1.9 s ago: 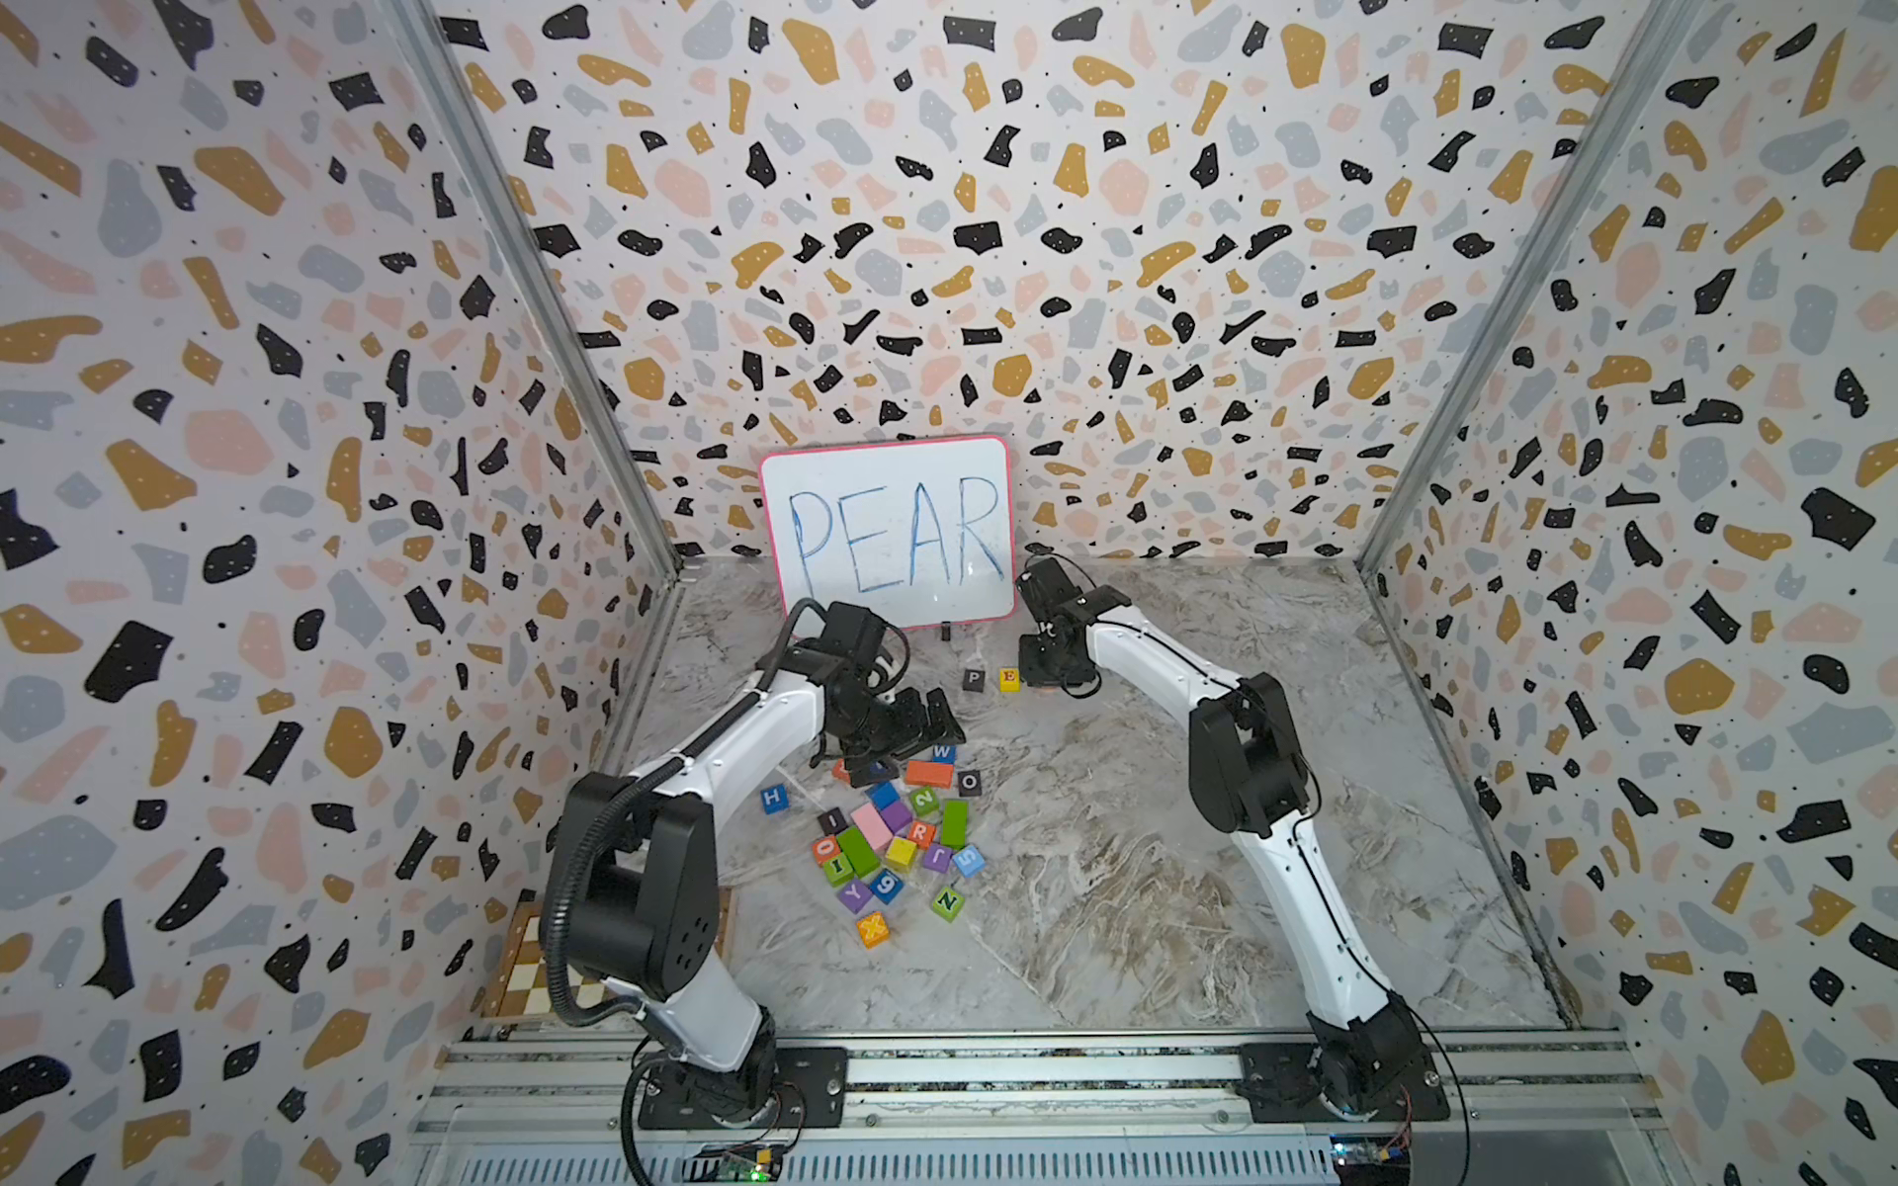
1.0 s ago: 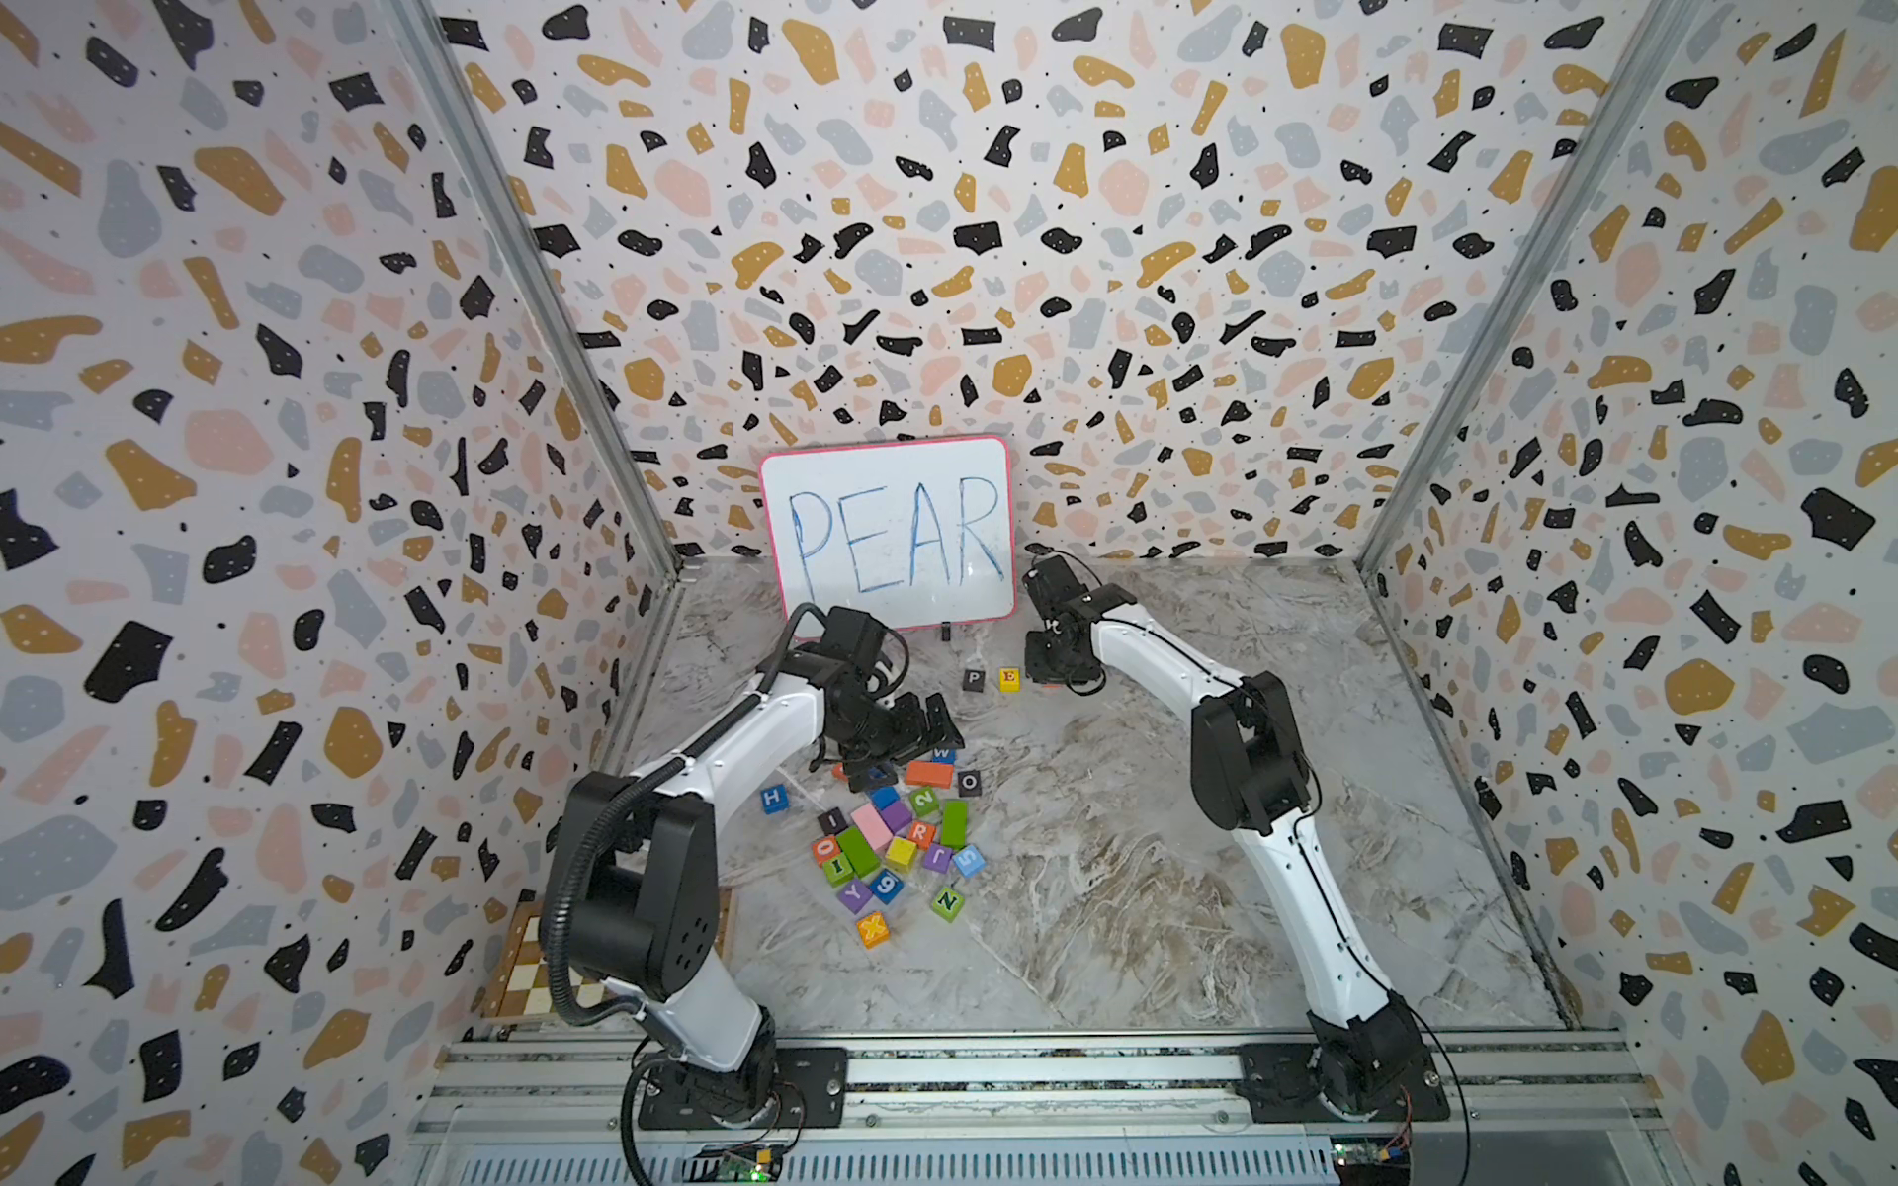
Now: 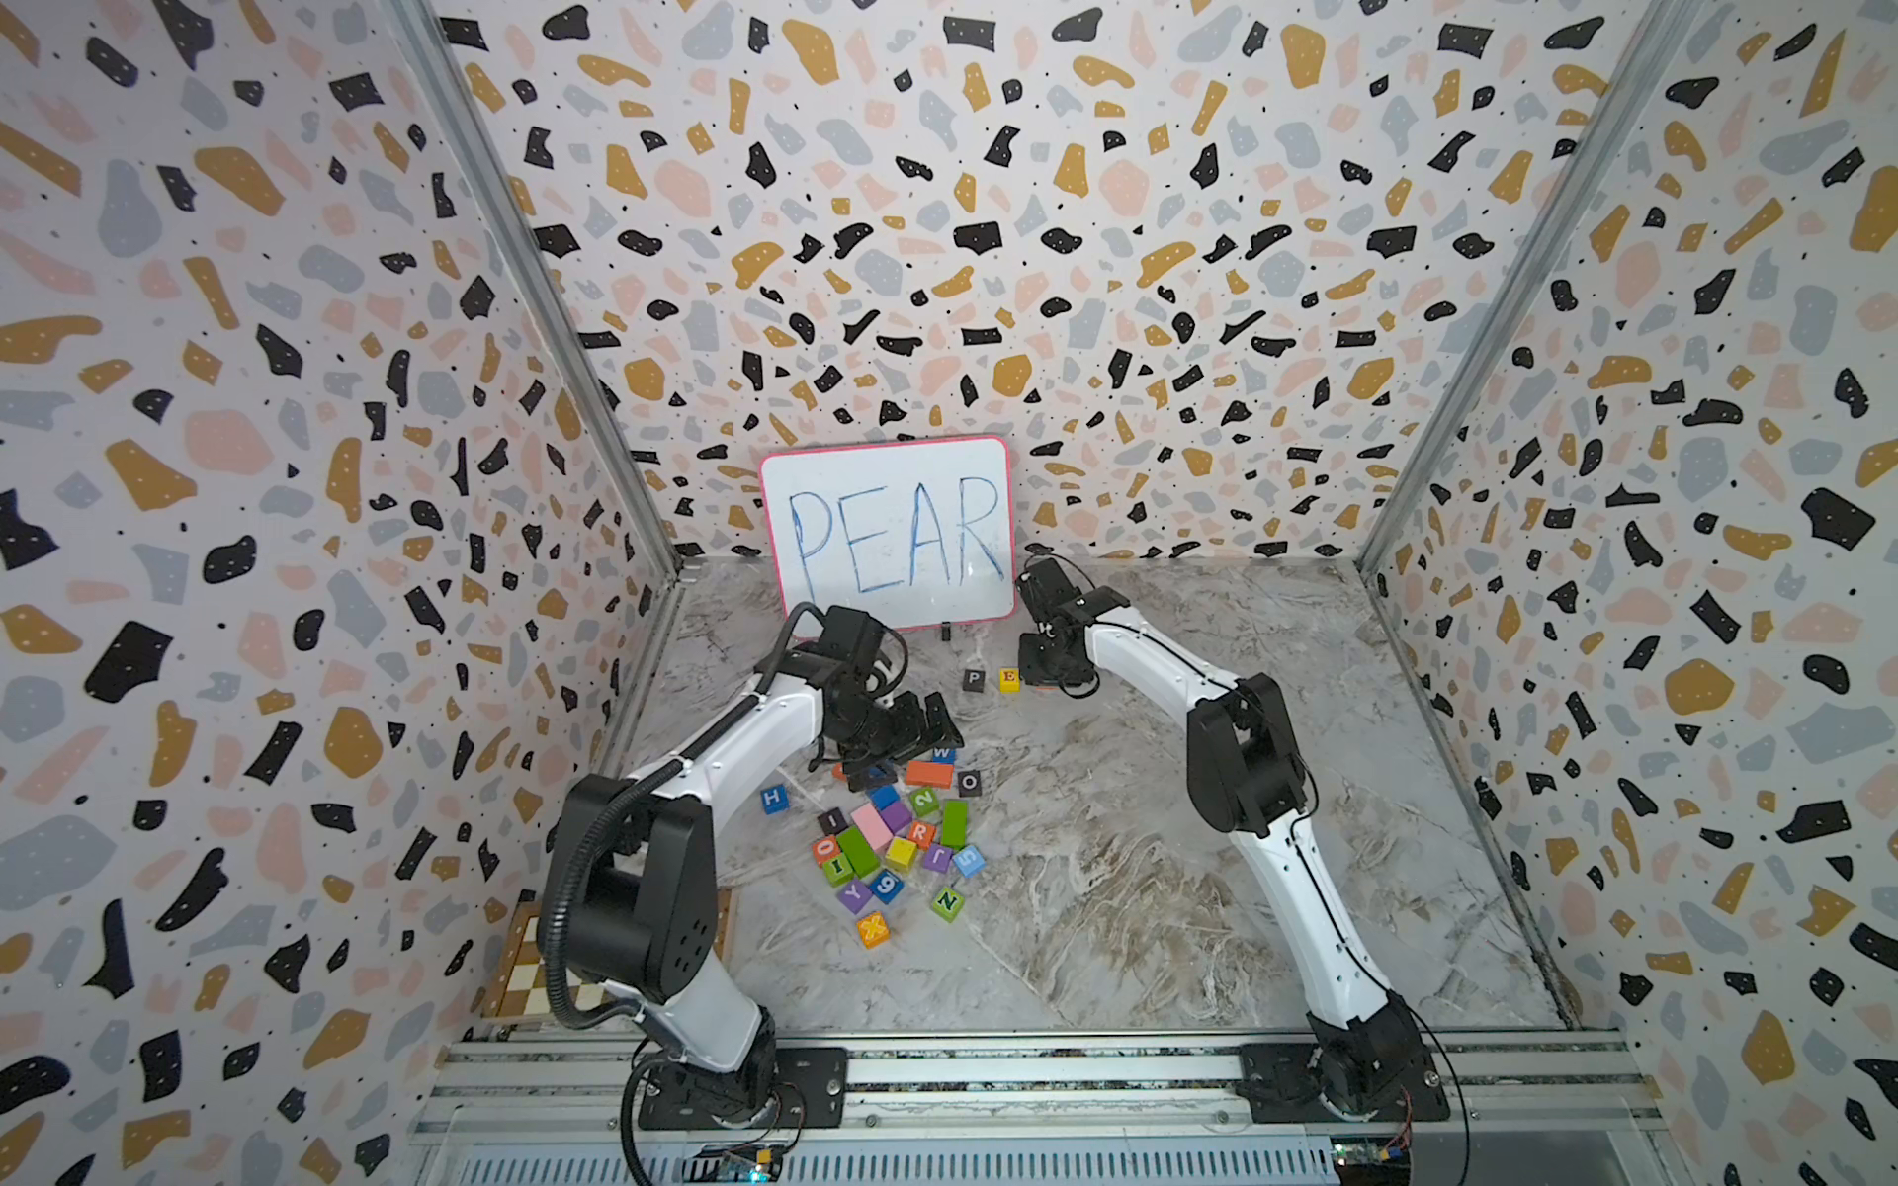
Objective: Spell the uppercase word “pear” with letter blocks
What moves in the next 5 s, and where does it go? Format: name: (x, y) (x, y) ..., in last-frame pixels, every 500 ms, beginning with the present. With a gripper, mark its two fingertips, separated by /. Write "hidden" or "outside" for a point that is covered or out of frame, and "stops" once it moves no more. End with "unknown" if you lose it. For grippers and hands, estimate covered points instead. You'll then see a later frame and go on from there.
left gripper: (964, 741)/(946, 709) (964, 741)/(946, 709) (960, 741)/(942, 709) (951, 741)/(931, 709) (935, 763)/(916, 730) (910, 806)/(895, 771) (894, 829)/(878, 793) (887, 839)/(869, 804) stops
right gripper: (1026, 682)/(1056, 679) (1026, 682)/(1056, 679) (1026, 682)/(1062, 679) (1026, 666)/(1065, 663) (976, 768)/(996, 741) (947, 821)/(964, 788) (921, 839)/(946, 813) (905, 848)/(935, 827) stops

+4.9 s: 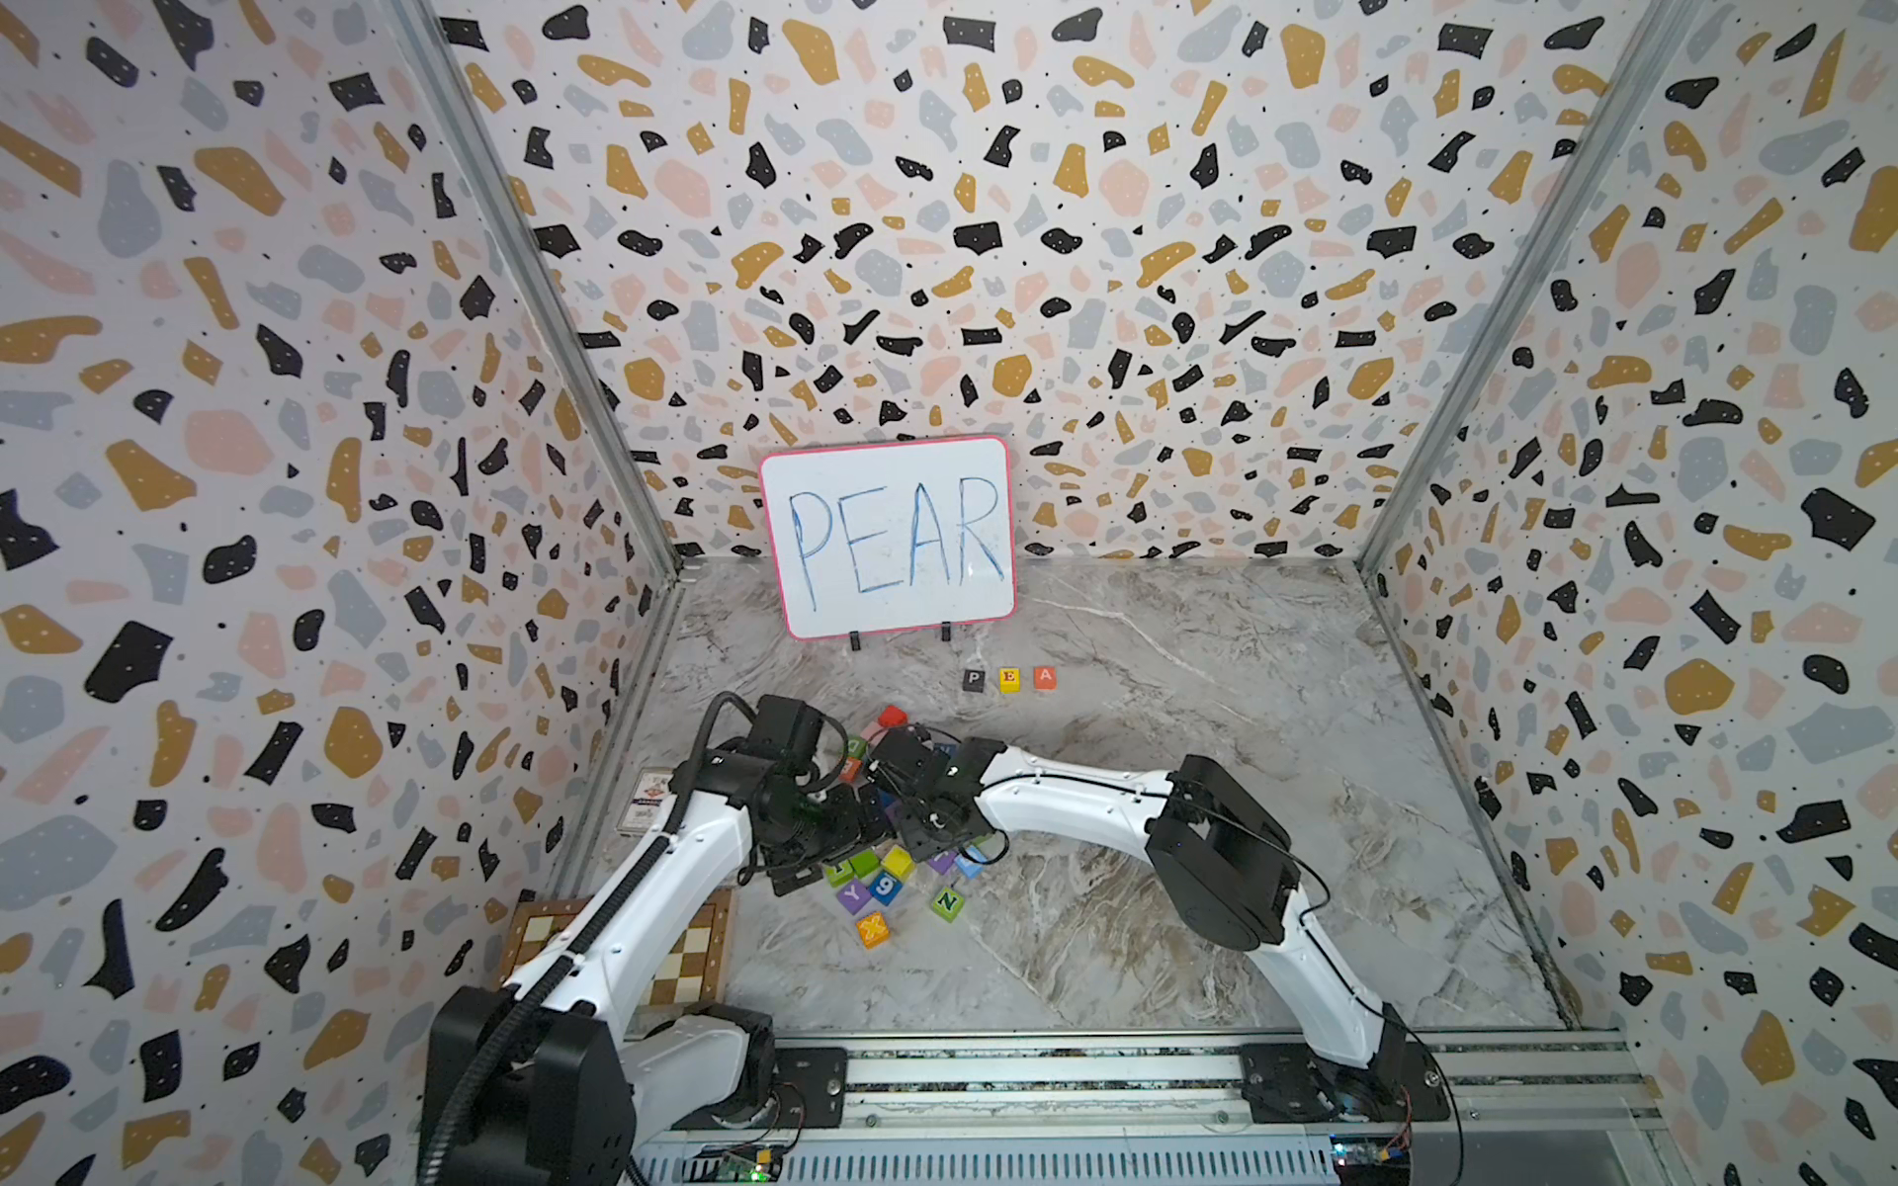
left gripper: (884, 839)/(866, 804) (887, 839)/(866, 804) (889, 834)/(866, 798) (909, 812)/(885, 777) (958, 766)/(937, 732) (991, 733)/(970, 702) stops
right gripper: (910, 848)/(934, 827) (905, 840)/(929, 819) (905, 834)/(928, 813) (934, 806)/(959, 792) (1012, 742)/(1039, 737) (1062, 704)/(1088, 701) (1068, 690)/(1096, 687) stops

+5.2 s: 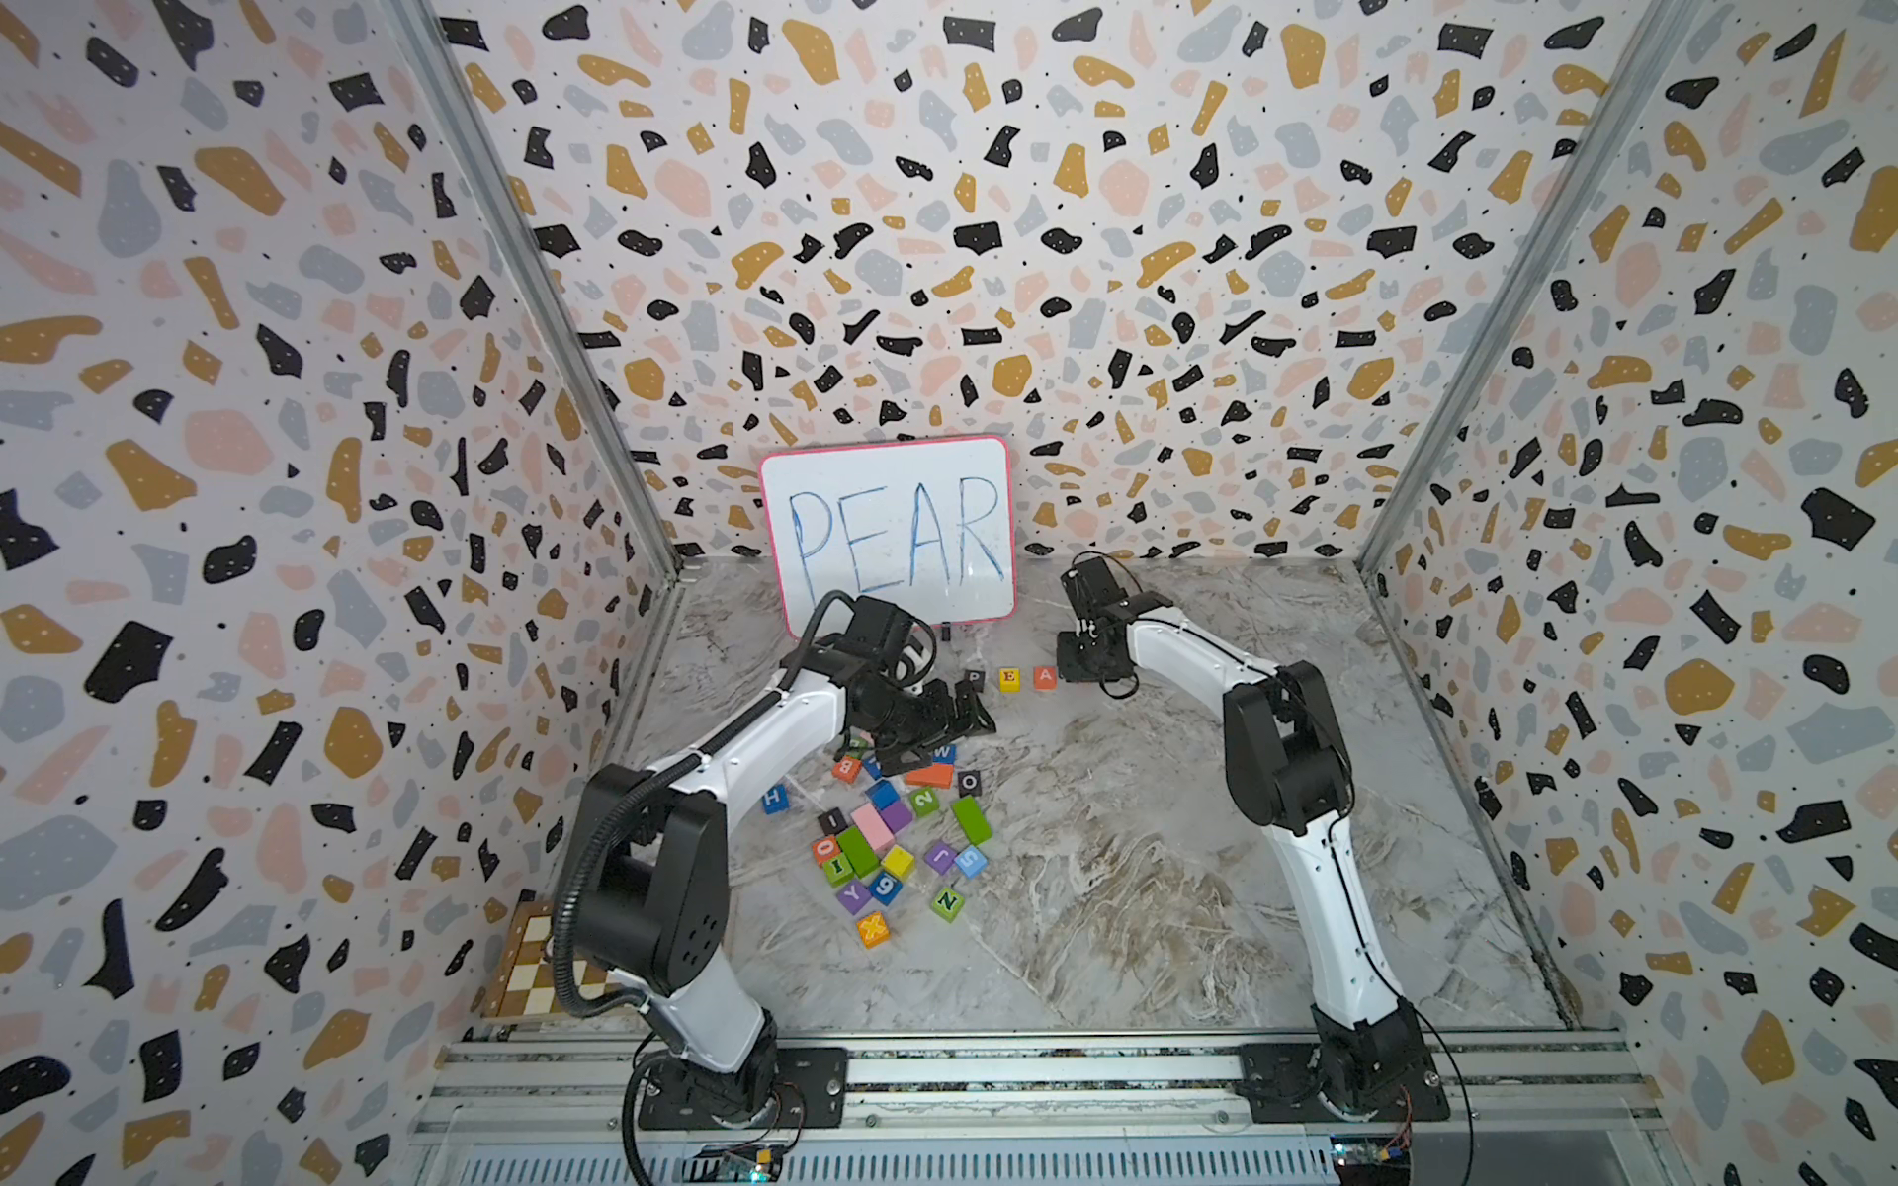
right gripper: (1065, 682)/(1091, 679) (1065, 682)/(1091, 679) (1065, 682)/(1091, 679) (1065, 682)/(1091, 679) (1065, 682)/(1094, 679) (1064, 681)/(1095, 678) (1062, 679)/(1097, 676) (1062, 679)/(1100, 676) (1062, 670)/(1100, 667) (1059, 667)/(1097, 664) (1066, 728)/(1073, 698)

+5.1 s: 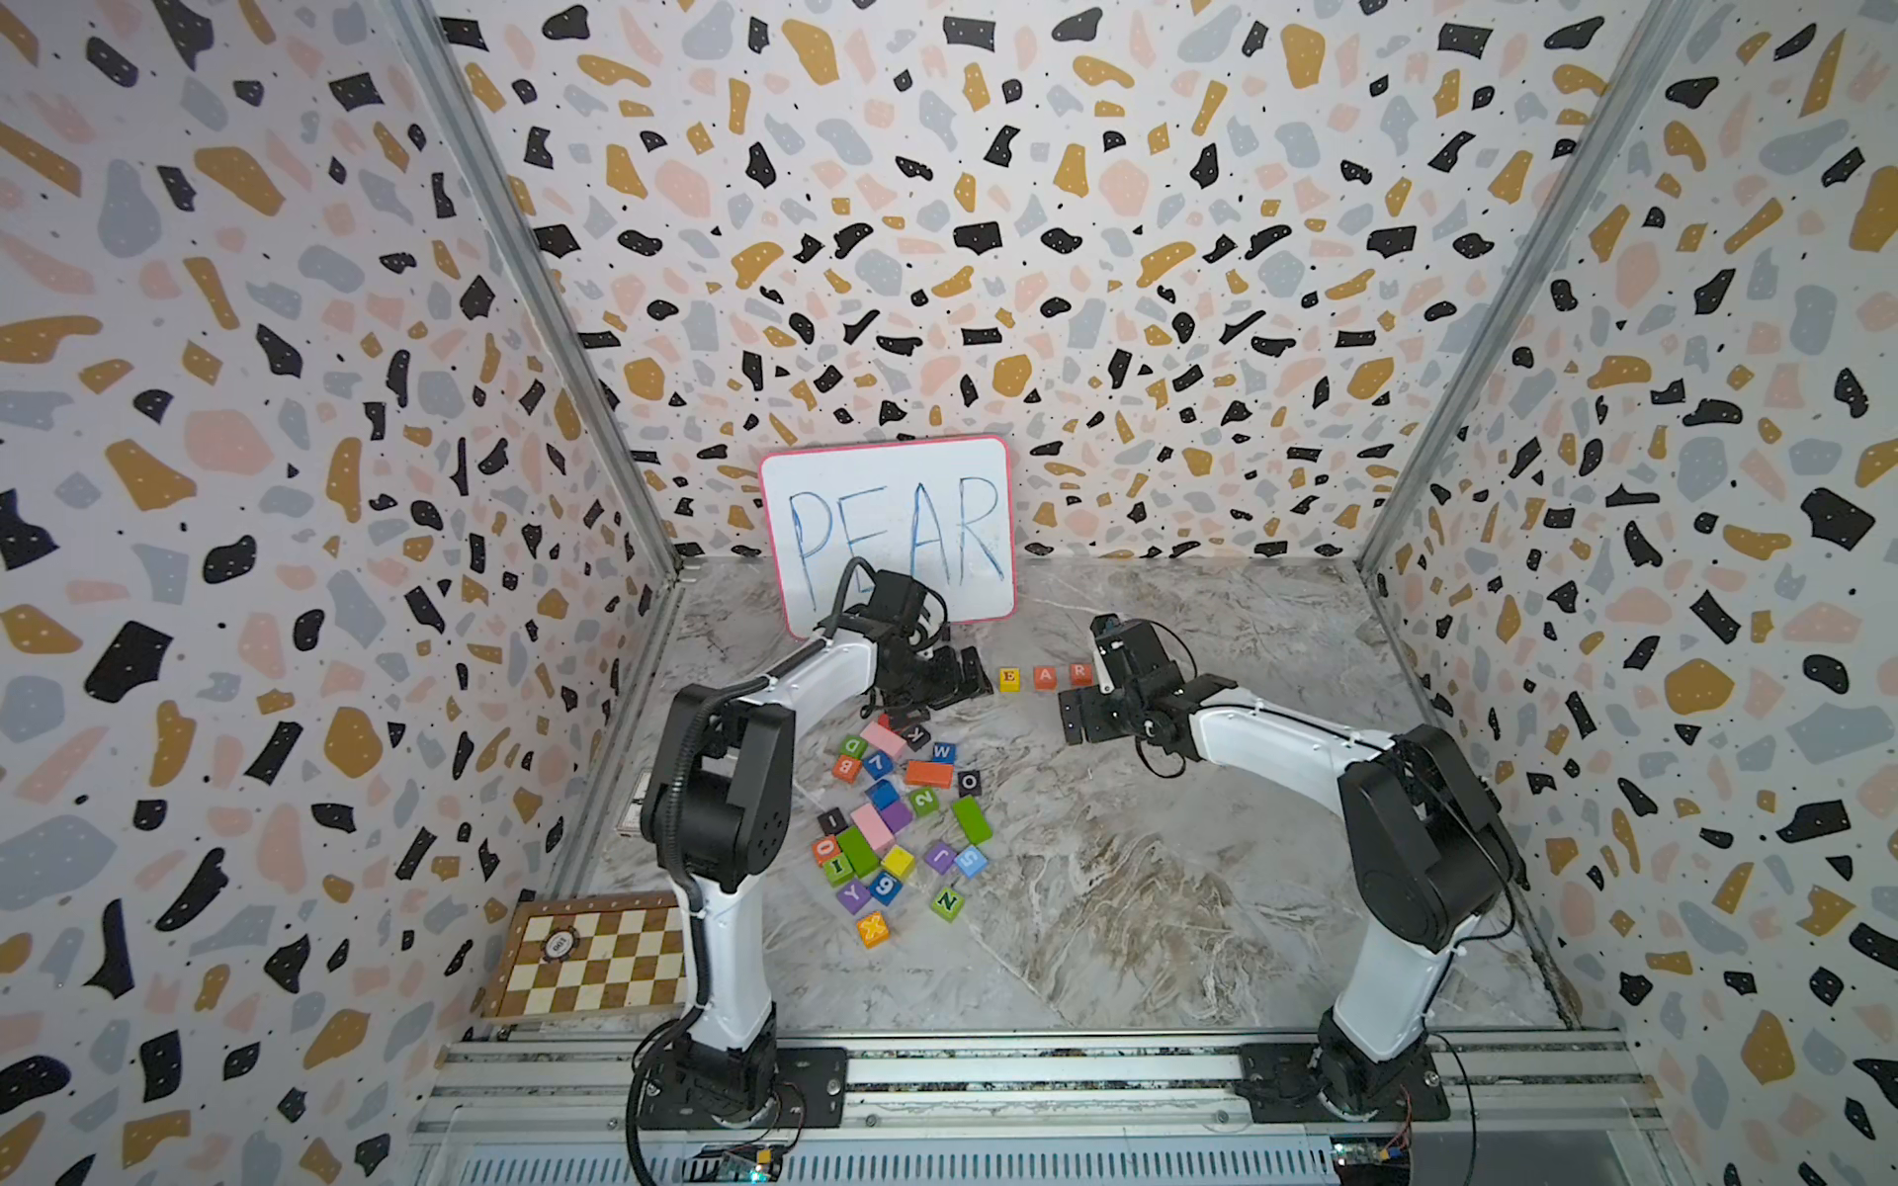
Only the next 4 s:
left gripper: (991, 691)/(976, 661) (994, 679)/(978, 652) (997, 668)/(980, 642) (1001, 658)/(982, 635) (1006, 659)/(985, 635) (1007, 663)/(986, 640) (983, 685)/(964, 661) (870, 766)/(865, 738) (839, 795)/(835, 765)
right gripper: (1068, 741)/(1068, 706) (1070, 735)/(1070, 700) (1072, 729)/(1072, 695) (1073, 723)/(1073, 691) (1070, 724)/(1070, 691) (1071, 726)/(1071, 690) (1102, 729)/(1102, 694) (1212, 767)/(1209, 734) (1233, 782)/(1231, 746)

